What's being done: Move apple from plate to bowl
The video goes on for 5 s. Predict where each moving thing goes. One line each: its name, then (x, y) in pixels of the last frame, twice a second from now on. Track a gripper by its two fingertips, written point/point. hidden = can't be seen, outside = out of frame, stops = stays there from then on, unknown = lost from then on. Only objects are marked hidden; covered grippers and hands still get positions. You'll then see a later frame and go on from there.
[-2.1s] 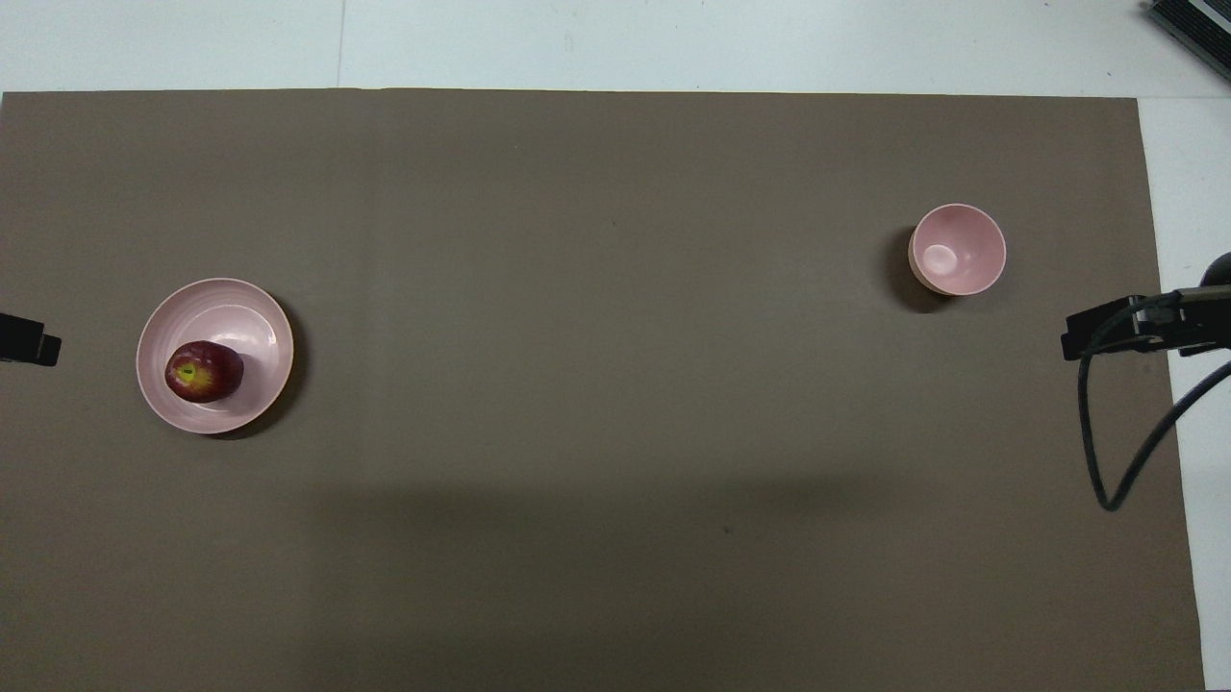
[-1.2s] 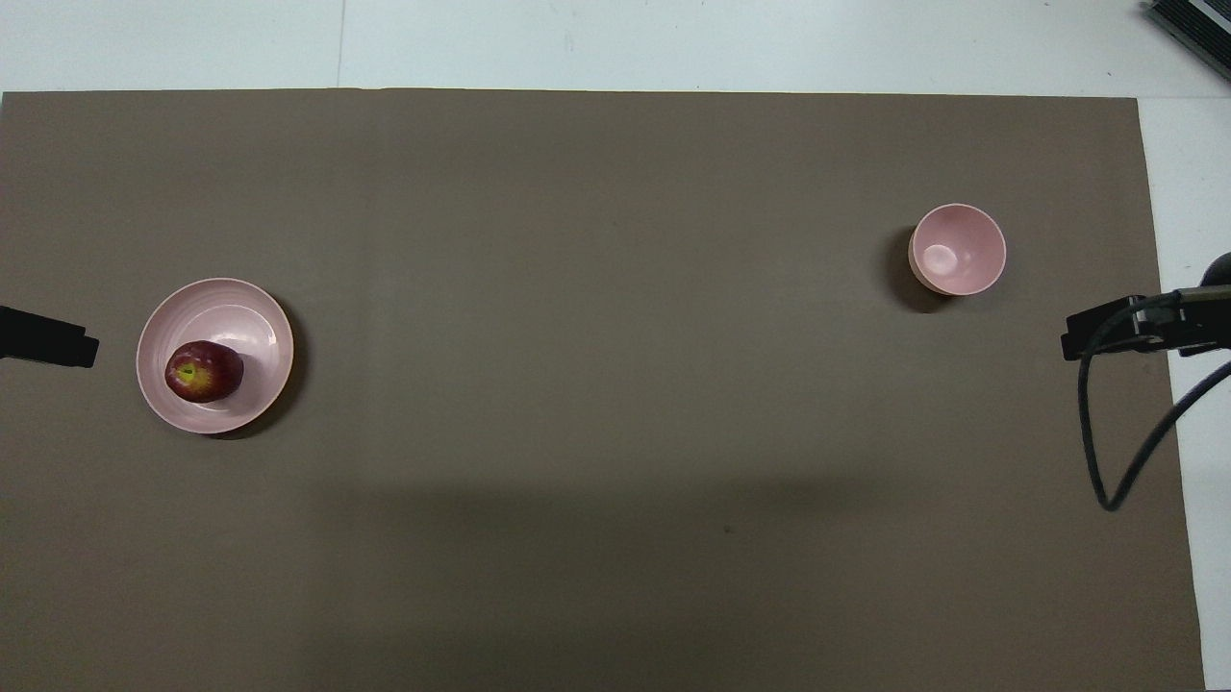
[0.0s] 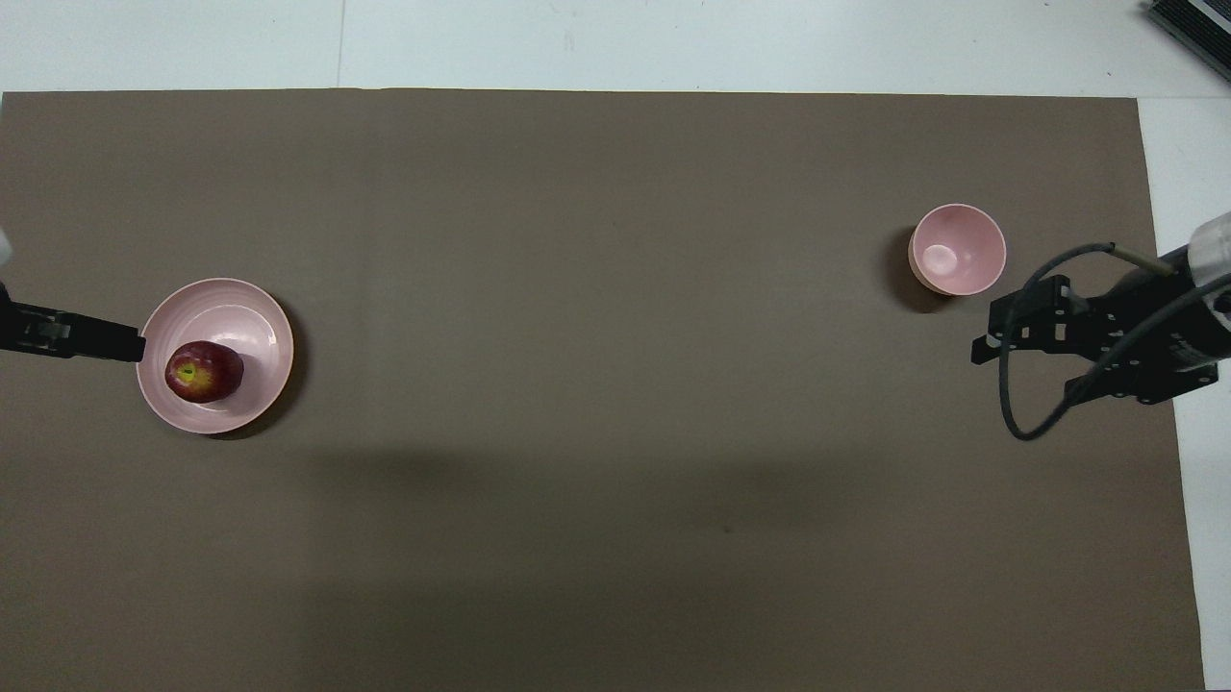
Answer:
red apple: (204, 371) (204, 371) (204, 371) (204, 371) (203, 371) (200, 371) (189, 347) (190, 337) (320, 336) (335, 333) (428, 320)
robot's left gripper: (130, 347)/(28, 336) (168, 357)/(81, 346) (208, 359)/(130, 350) (219, 356)/(145, 350) (234, 361)/(163, 359) (224, 363)/(167, 361) (211, 340)/(153, 337) (257, 332)/(207, 335) (332, 319)/(298, 329) (372, 301)/(349, 316) (473, 298)/(446, 314)
robot's right gripper: (1065, 392)/(977, 354) (918, 396)/(855, 329) (794, 376)/(748, 297) (675, 367)/(647, 282) (612, 374)/(593, 288) (565, 385)/(552, 302) (548, 394)/(537, 313) (548, 394)/(539, 313) (547, 394)/(538, 313) (545, 393)/(537, 312) (523, 398)/(519, 316)

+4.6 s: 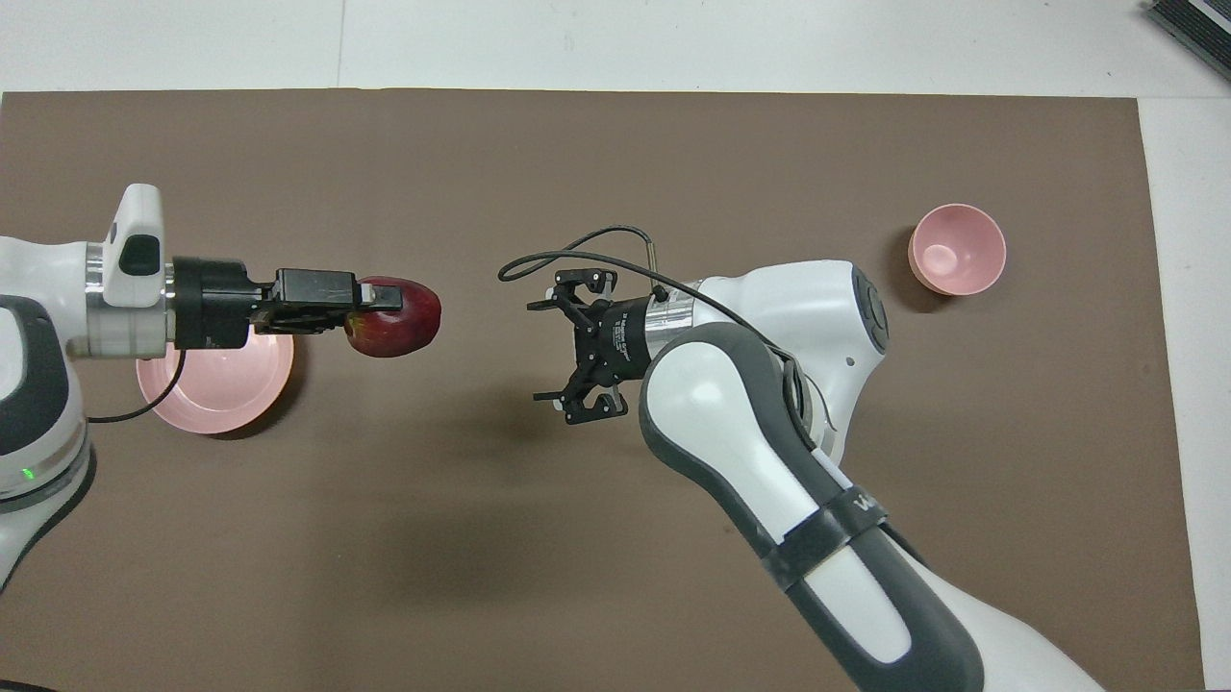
red apple: (392, 317) (442, 321) (491, 326) (517, 350) (517, 348) (516, 337) (575, 322) (693, 285) (815, 275) (908, 275) (933, 265)
robot's left gripper: (394, 296)/(371, 312) (484, 302)/(456, 318) (512, 313)/(480, 327) (528, 329)/(495, 342) (531, 328)/(497, 341) (546, 344)/(497, 354) (477, 331)/(415, 330) (341, 323)/(266, 306) (219, 292)/(119, 265) (135, 301)/(21, 275) (107, 304)/outside
robot's right gripper: (539, 393)/(532, 311) (518, 397)/(515, 315) (528, 386)/(525, 304) (525, 385)/(520, 310) (525, 381)/(520, 314) (521, 373)/(516, 306) (581, 354)/(568, 291) (704, 308)/(684, 250) (840, 287)/(806, 243) (973, 260)/(922, 239) (1012, 238)/(955, 229)

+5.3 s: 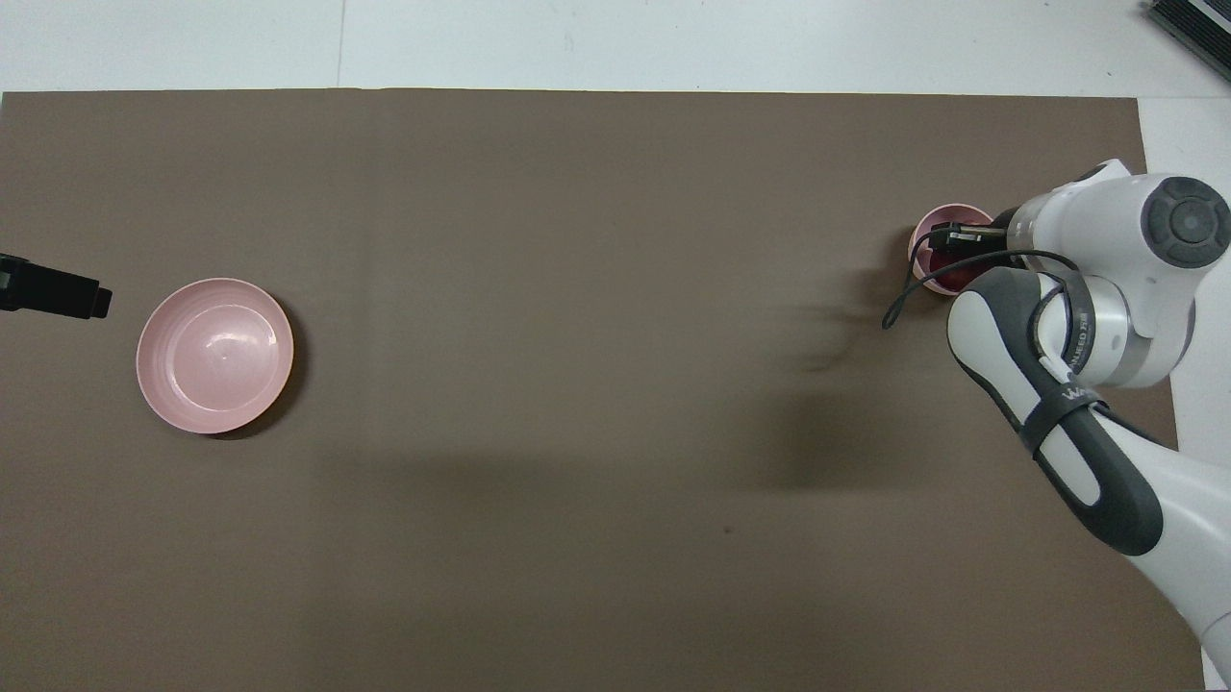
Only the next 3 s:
robot's left gripper: (93, 301)/outside (93, 320)/outside (83, 347)/outside (80, 357)/outside stops
robot's right gripper: (991, 247)/(937, 240) (1009, 232)/(938, 227) (1058, 244)/(978, 241) (1147, 305)/(1052, 302) (1199, 332)/(1093, 328) stops

